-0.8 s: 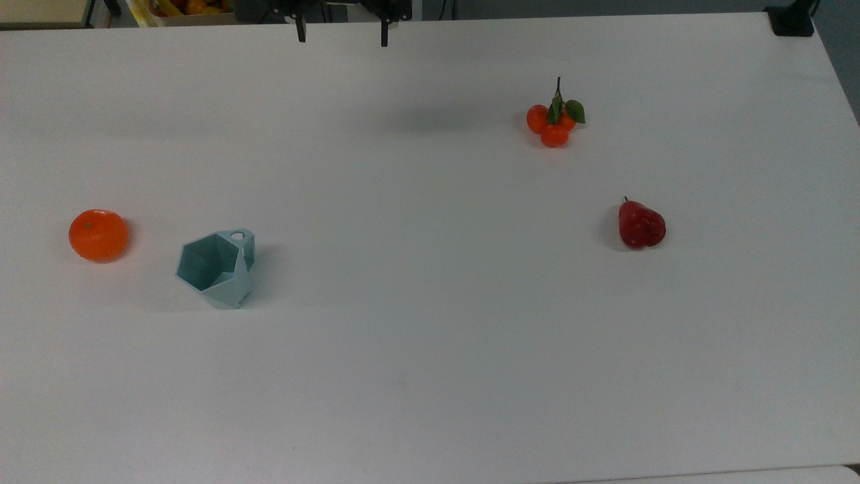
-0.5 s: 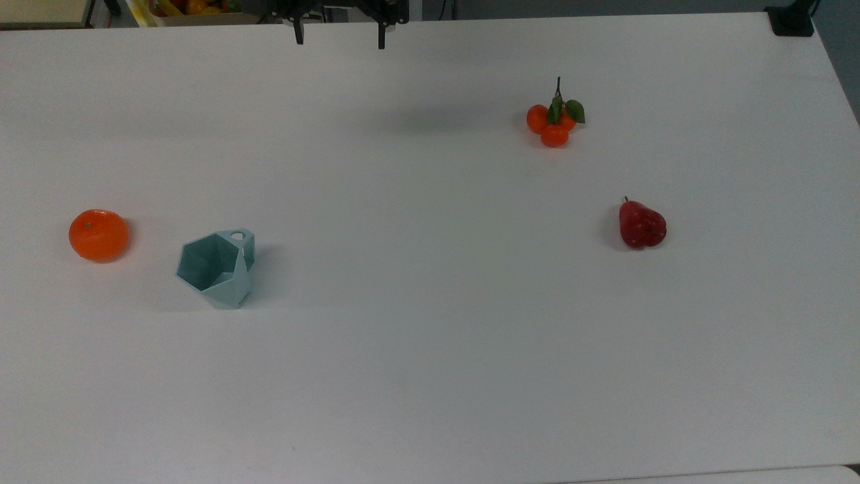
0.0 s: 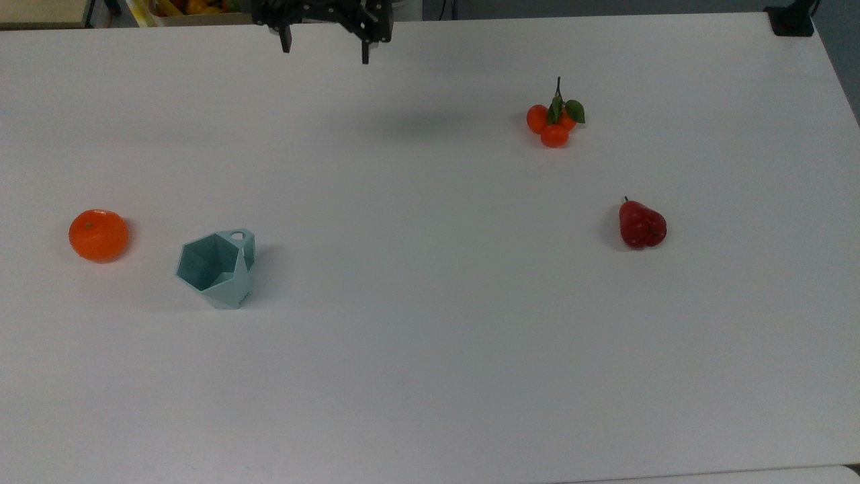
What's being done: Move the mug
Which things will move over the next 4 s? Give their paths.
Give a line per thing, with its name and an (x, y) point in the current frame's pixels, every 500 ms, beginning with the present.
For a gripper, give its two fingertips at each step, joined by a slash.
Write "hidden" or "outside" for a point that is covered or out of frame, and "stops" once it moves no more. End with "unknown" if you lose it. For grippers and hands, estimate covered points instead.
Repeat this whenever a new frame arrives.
teal hexagonal mug: (216, 269) (216, 269) (216, 269) (216, 269) (226, 271) (282, 233) (358, 181) (386, 163) (386, 163)
gripper: (290, 53)/(360, 63) (235, 139)/(291, 165) (229, 225)/(273, 255) (238, 251)/(259, 266) (241, 254)/(252, 263) (296, 224)/(309, 231) (382, 150)/(396, 154) (384, 143)/(411, 152) (379, 118)/(435, 136)

